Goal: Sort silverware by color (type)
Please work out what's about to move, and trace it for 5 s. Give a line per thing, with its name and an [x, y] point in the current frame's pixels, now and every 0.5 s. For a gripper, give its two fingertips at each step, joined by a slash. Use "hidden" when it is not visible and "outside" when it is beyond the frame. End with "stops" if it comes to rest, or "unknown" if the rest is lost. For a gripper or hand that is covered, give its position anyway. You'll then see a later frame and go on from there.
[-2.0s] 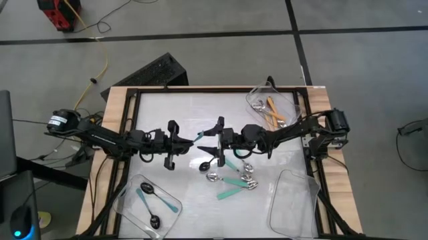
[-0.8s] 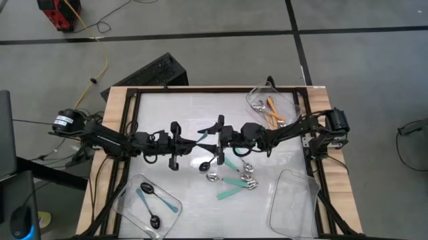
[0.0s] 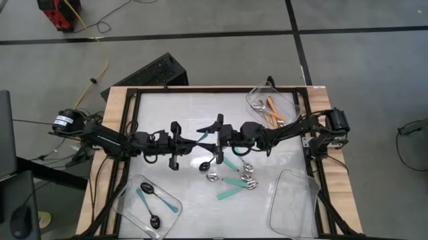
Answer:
black spoon with blue handle: [196, 141] [196, 141] [196, 140] [196, 140] [196, 140] [196, 140] [196, 140] [196, 140] [197, 140] [203, 141] [207, 154]
robot's right gripper: [196, 143]/[197, 130] [195, 143]/[196, 130] [196, 139]/[196, 136] [196, 140]/[196, 139] [196, 140]/[196, 138] [196, 140]/[196, 139] [196, 140]/[196, 138] [196, 140]/[196, 138] [196, 139]/[196, 137] [203, 140]/[203, 138] [209, 153]/[209, 151]

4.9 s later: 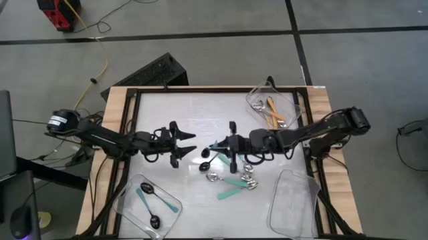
black spoon with blue handle: [209, 149] [200, 174] [182, 187] [168, 196] [167, 195] [162, 198] [160, 199] [159, 198] [157, 190] [156, 194] [156, 199]
robot's left gripper: [196, 136]/[197, 146] [186, 131]/[186, 141] [174, 125]/[173, 136] [168, 125]/[165, 135] [166, 125]/[163, 135] [166, 123]/[164, 133] stops
robot's right gripper: [210, 149]/[210, 147] [200, 171]/[200, 169] [175, 194]/[174, 192] [166, 198]/[166, 196] [167, 195]/[166, 193] [161, 198]/[160, 196] [159, 199]/[158, 197] [158, 197]/[158, 195] [157, 190]/[156, 188] [156, 195]/[155, 193] [154, 202]/[153, 200]

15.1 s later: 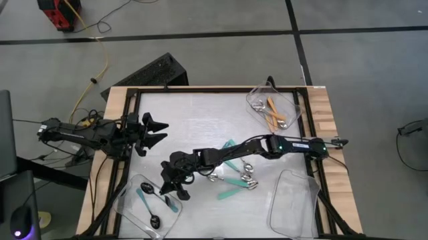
black spoon with blue handle: [165, 194] [164, 193] [165, 216] [157, 211] stops
robot's left gripper: [168, 125]/[167, 133] [168, 123]/[167, 131] [168, 123]/[167, 131] [168, 123]/[167, 131] [167, 123]/[166, 132] [162, 122]/[160, 131] [161, 124]/[159, 133] [161, 123]/[159, 133] [163, 122]/[162, 130] [166, 122]/[165, 130] [166, 124]/[165, 133]
robot's right gripper: [160, 195]/[159, 193] [160, 194]/[158, 190] [160, 196]/[157, 188] [161, 193]/[157, 184] [176, 187]/[171, 177] [218, 174]/[212, 164] [249, 156]/[244, 145] [273, 154]/[269, 144] [259, 160]/[256, 150] [257, 137]/[256, 128] [269, 138]/[268, 129]

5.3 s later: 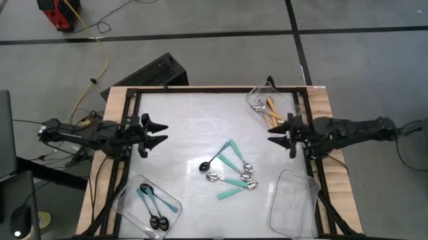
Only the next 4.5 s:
robot's left gripper: [168, 127]/[168, 136] [175, 132]/[176, 141] [175, 131]/[175, 140] [175, 130]/[175, 138] [175, 130]/[176, 138] [175, 129]/[176, 138] [175, 130]/[176, 138] [174, 128]/[176, 136] [174, 128]/[175, 138] [174, 130]/[175, 140]
robot's right gripper: [267, 139]/[267, 131] [257, 144]/[258, 135] [244, 147]/[245, 139] [234, 149]/[237, 141] [239, 145]/[244, 138] [237, 148]/[242, 142] [235, 152]/[240, 144] [234, 150]/[241, 141] [236, 155]/[243, 146] [236, 157]/[244, 149]

